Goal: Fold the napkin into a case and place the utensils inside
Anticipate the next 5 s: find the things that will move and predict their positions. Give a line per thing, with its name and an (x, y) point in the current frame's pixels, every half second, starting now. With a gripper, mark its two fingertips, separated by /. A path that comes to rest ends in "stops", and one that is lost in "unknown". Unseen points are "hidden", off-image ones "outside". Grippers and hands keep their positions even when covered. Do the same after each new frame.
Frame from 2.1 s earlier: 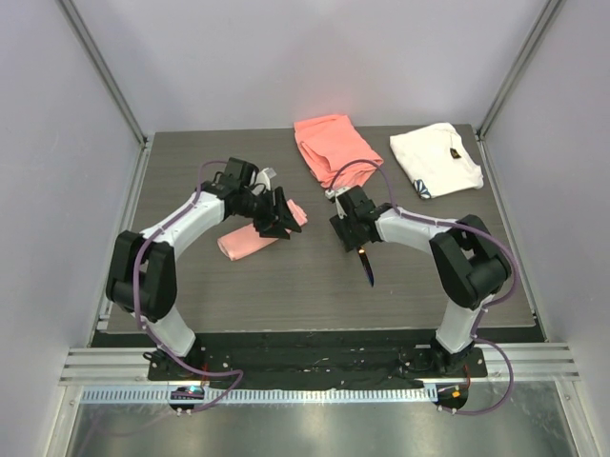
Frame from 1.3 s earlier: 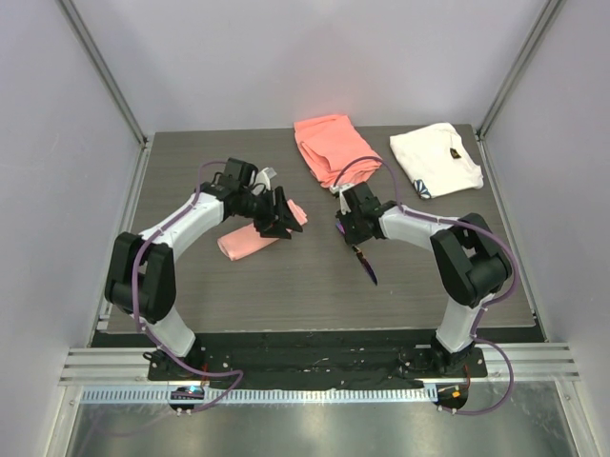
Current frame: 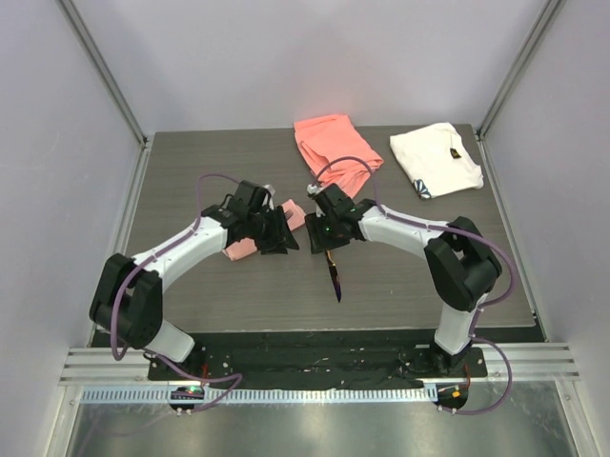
iridescent knife: (331, 267) (331, 267) (330, 266) (329, 265) (331, 262) (330, 264) (332, 263) (331, 261) (327, 261) (324, 254) (329, 245)
robot's left gripper: (288, 250)/(298, 246) (287, 249)/(296, 245) (287, 249)/(297, 246) (287, 264)/(296, 260) (303, 274)/(314, 269) (319, 278)/(331, 273) (334, 275)/(338, 274) (334, 273)/(334, 273) (329, 273)/(329, 273) (326, 269)/(328, 268) (271, 230)/(283, 219)
robot's right gripper: (314, 251)/(329, 247) (322, 256)/(336, 252) (322, 260)/(330, 258) (327, 256)/(328, 256) (331, 254)/(332, 254) (331, 255)/(331, 255) (331, 254)/(332, 254) (328, 249)/(339, 256) (326, 250)/(342, 258) (314, 252)/(316, 253) (320, 239)/(322, 235)

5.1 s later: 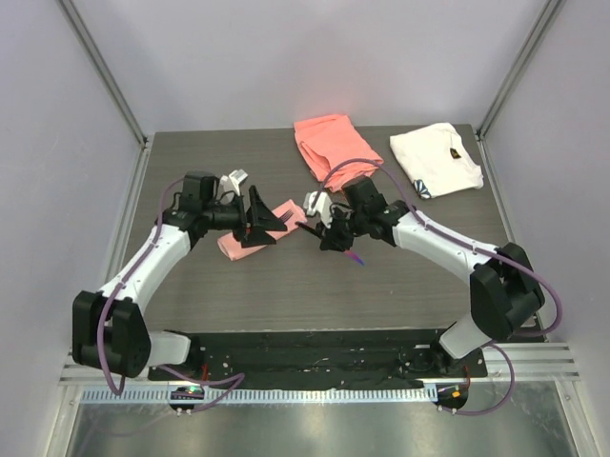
iridescent knife: (330, 244) (325, 252) (319, 247) (312, 238) (301, 214) (304, 199) (303, 198) (302, 197) (301, 198) (299, 200) (307, 206)
robot's left gripper: (276, 240)/(286, 227) (287, 255)/(297, 242) (300, 255)/(300, 255) (294, 247)/(294, 247) (289, 224)/(289, 224) (289, 215)/(289, 214) (287, 215)/(287, 214) (287, 216)/(287, 216) (286, 215)/(286, 215) (287, 216)/(287, 216) (251, 211)/(251, 211)
robot's right gripper: (321, 246)/(322, 241) (321, 257)/(320, 251) (315, 259)/(314, 252) (326, 243)/(348, 219) (323, 204)/(341, 217) (321, 190)/(324, 196) (326, 182)/(328, 186) (321, 179)/(321, 180) (318, 176)/(319, 177) (317, 174)/(317, 174) (329, 181)/(329, 181)

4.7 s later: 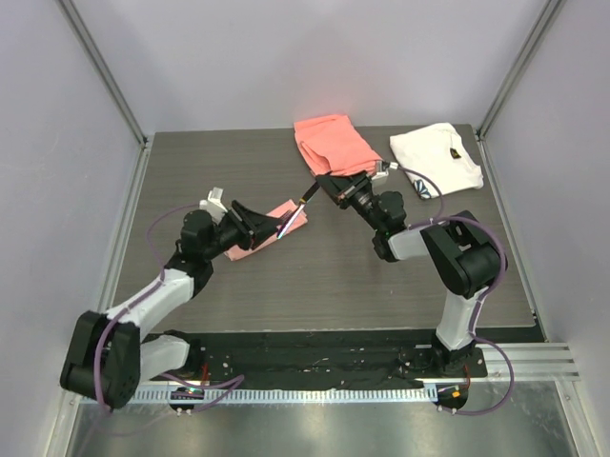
folded pink napkin case: (263, 230) (263, 230) (263, 230) (263, 230) (263, 231) (263, 232) (264, 236) (265, 244) (266, 248) stops
iridescent knife: (301, 204) (312, 208) (308, 200) (307, 198) (304, 199) (299, 203) (293, 214) (292, 224) (294, 227) stops
purple fork: (268, 227) (268, 227) (268, 227) (268, 227) (268, 227) (268, 228) (269, 233) (269, 241) (270, 244) (271, 245) (274, 247)
robot's left gripper: (276, 226)/(279, 219) (239, 232)/(239, 232) (225, 237)/(225, 237) (220, 237)/(220, 237) (221, 242)/(221, 242) (222, 244)/(222, 244) (223, 248)/(223, 248) (224, 249)/(224, 249) (215, 245)/(223, 238) (219, 263)/(225, 258) (227, 267)/(229, 265)
robot's right gripper: (319, 176)/(319, 176) (331, 182)/(331, 182) (327, 173)/(327, 173) (323, 173)/(323, 173) (317, 174)/(317, 174) (315, 180)/(315, 180) (305, 194)/(306, 195) (301, 207)/(301, 207) (306, 209)/(306, 209) (305, 209)/(305, 209) (309, 213)/(309, 213)

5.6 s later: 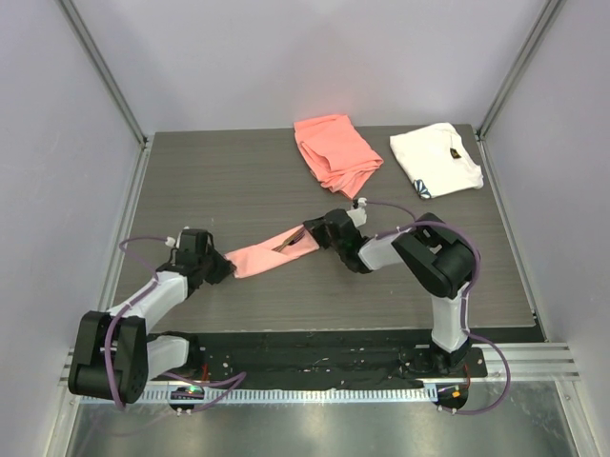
folded pink napkin case: (273, 252) (275, 255) (277, 257) (279, 259) (282, 260) (285, 261) (288, 263) (285, 260) (280, 253) stops
iridescent knife: (297, 235) (296, 235) (295, 235) (295, 235) (295, 233) (295, 231) (295, 229) (296, 224) (300, 218) (303, 221) (303, 227)
purple fork: (278, 248) (280, 250) (283, 252) (285, 254) (288, 256) (291, 257) (293, 259) (291, 255) (285, 249) (281, 246) (281, 246)
robot's left gripper: (233, 268)/(234, 267) (233, 268)/(234, 267) (233, 268)/(234, 267) (235, 268)/(236, 267) (231, 271)/(234, 269) (264, 263)/(265, 263) (304, 274)/(304, 274) (305, 274)/(305, 274) (299, 258)/(299, 258) (290, 247)/(294, 247) (257, 258)/(258, 258)
robot's right gripper: (305, 224)/(306, 224) (302, 226)/(303, 227) (299, 227)/(307, 231) (301, 225)/(301, 225) (298, 228)/(298, 228) (299, 222)/(299, 222) (296, 219)/(296, 219) (299, 217)/(299, 217) (312, 205)/(312, 205) (317, 204)/(317, 204) (321, 206)/(321, 206)

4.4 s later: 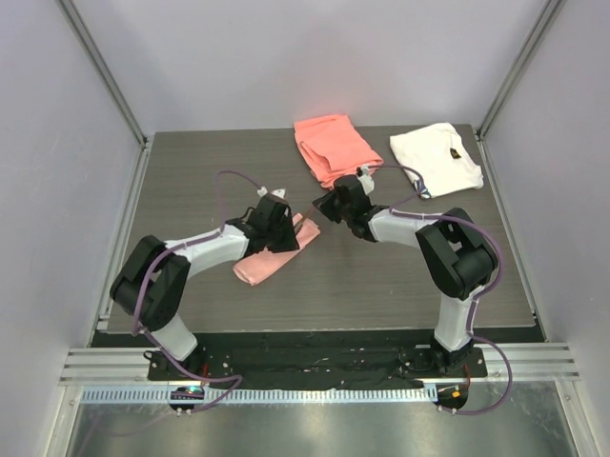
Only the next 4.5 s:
iridescent knife: (303, 220) (303, 227) (302, 230) (300, 234) (293, 242) (288, 247) (282, 251) stops
robot's left gripper: (294, 246)/(297, 245) (264, 252)/(265, 252) (241, 273)/(241, 273) (244, 282)/(244, 282) stops
robot's right gripper: (316, 203)/(316, 203) (321, 206)/(321, 206) (319, 209)/(319, 209) (316, 212)/(316, 212) (309, 223)/(309, 223) (304, 230)/(305, 230) (298, 234)/(298, 235) (296, 238)/(300, 242) (294, 239)/(303, 245) (301, 244)/(313, 249)

